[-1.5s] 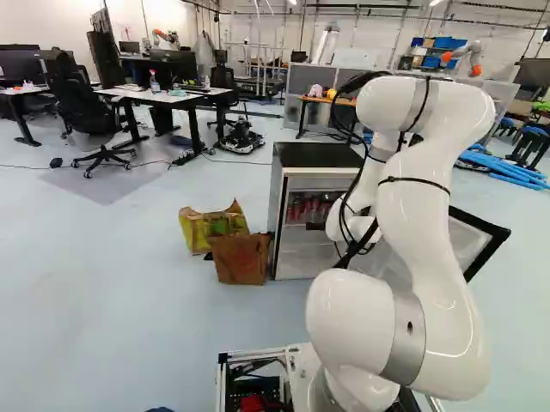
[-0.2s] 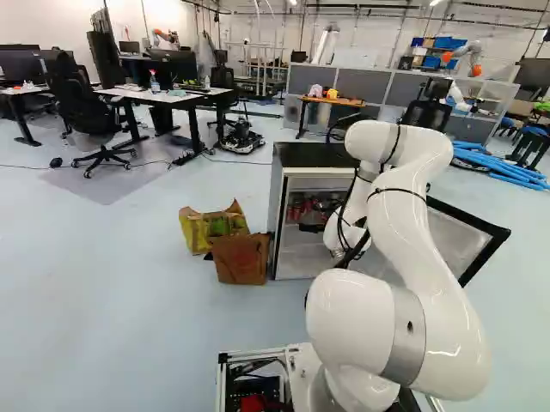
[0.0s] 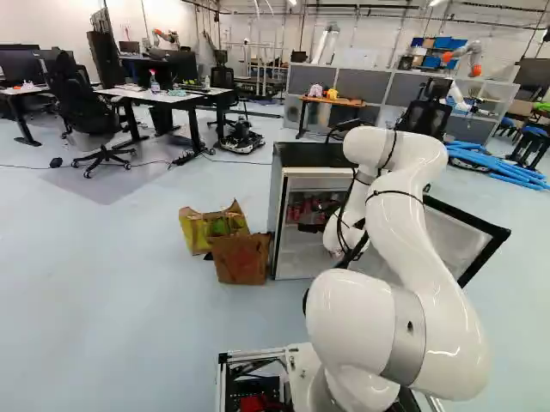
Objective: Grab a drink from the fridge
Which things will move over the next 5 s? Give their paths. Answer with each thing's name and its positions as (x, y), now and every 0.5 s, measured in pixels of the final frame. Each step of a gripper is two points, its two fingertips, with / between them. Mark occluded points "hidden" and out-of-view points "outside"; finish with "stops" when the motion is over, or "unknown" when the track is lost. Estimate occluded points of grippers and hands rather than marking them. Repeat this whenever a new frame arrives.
robot's right gripper: (296, 222)/(318, 218) (294, 218)/(315, 213) (293, 215)/(313, 209) (293, 215)/(313, 209) (294, 214)/(311, 209) (295, 214)/(309, 209) (295, 214)/(309, 209) (294, 213)/(309, 208) (294, 211)/(308, 206) (292, 210)/(306, 204) (290, 209)/(304, 203)

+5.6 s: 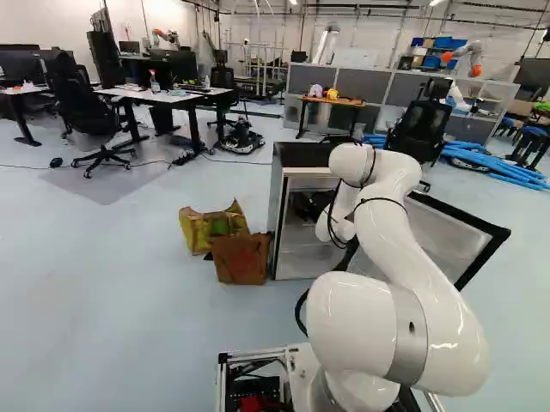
red soda can: (306, 207) (306, 206) (309, 207) (313, 207) (319, 208) (326, 210) (331, 209) (334, 204) (337, 198) (339, 191) (339, 188)
robot's right gripper: (293, 207)/(300, 204) (293, 208)/(301, 206) (296, 210)/(303, 207) (301, 208)/(309, 206) (311, 207)/(319, 206) (320, 206)/(330, 206) (324, 204)/(334, 204) (327, 199)/(337, 199) (330, 192)/(340, 192) (331, 185)/(343, 185) (334, 180)/(345, 180)

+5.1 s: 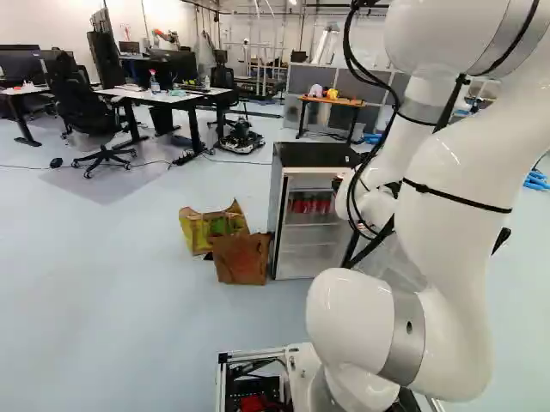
red soda can: (339, 187) (339, 182) (336, 172) (333, 159) (329, 150) (326, 147) (323, 147) (321, 149) stops
robot's right gripper: (334, 179)/(346, 179) (335, 174)/(348, 174) (331, 164)/(344, 165) (326, 153)/(338, 153) (322, 143)/(334, 143) (319, 140)/(330, 140) (316, 139)/(327, 139) (315, 140)/(325, 139) (314, 141)/(324, 141) (314, 143)/(324, 143) (311, 143)/(329, 143)

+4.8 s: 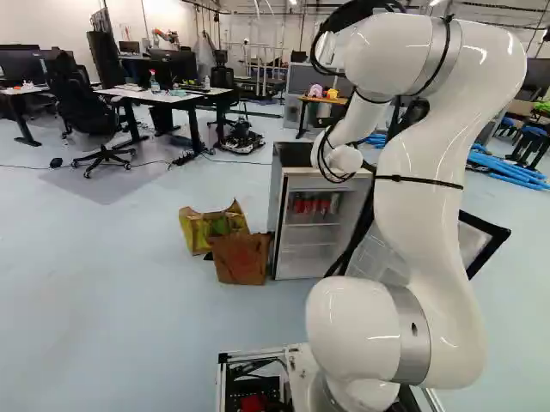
robot's right gripper: (314, 143)/(324, 143) (307, 144)/(334, 143) (308, 147)/(337, 147) (315, 151)/(345, 151) (328, 150)/(360, 151) (344, 157)/(379, 160) (359, 166)/(396, 171) (373, 175)/(413, 182) (387, 175)/(428, 183) (400, 171)/(442, 182) (409, 172)/(450, 186)

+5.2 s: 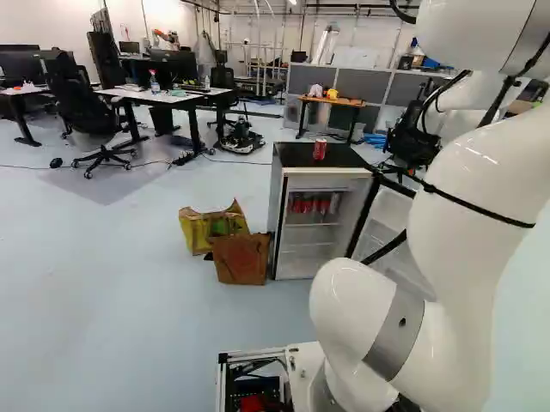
black mini fridge door: (418, 251) (418, 251) (418, 251) (418, 251) (418, 251) (418, 251) (418, 251) (417, 251) (415, 252) (411, 254) (403, 257)
robot's right gripper: (411, 173)/(452, 189) (420, 174)/(460, 191) (425, 178)/(465, 196) (425, 182)/(464, 199) (422, 183)/(459, 201) (419, 187)/(455, 203) (418, 191)/(453, 207) (418, 194)/(454, 211) (419, 199)/(456, 218) (419, 205)/(457, 225) (419, 209)/(458, 231)

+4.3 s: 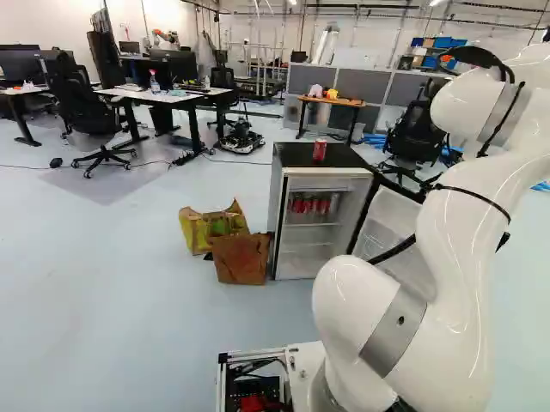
black mini fridge door: (414, 253) (406, 256) (398, 258) (389, 260) (375, 261) (361, 258) (348, 255) (338, 251) (330, 245) (326, 241) (325, 237)
robot's right gripper: (419, 203)/(457, 223) (419, 207)/(458, 229) (416, 212)/(456, 235) (409, 217)/(450, 240) (399, 219)/(440, 243) (386, 221)/(427, 244) (372, 221)/(413, 244) (359, 221)/(399, 240) (344, 218)/(384, 232) (330, 213)/(367, 223) (319, 206)/(354, 212)

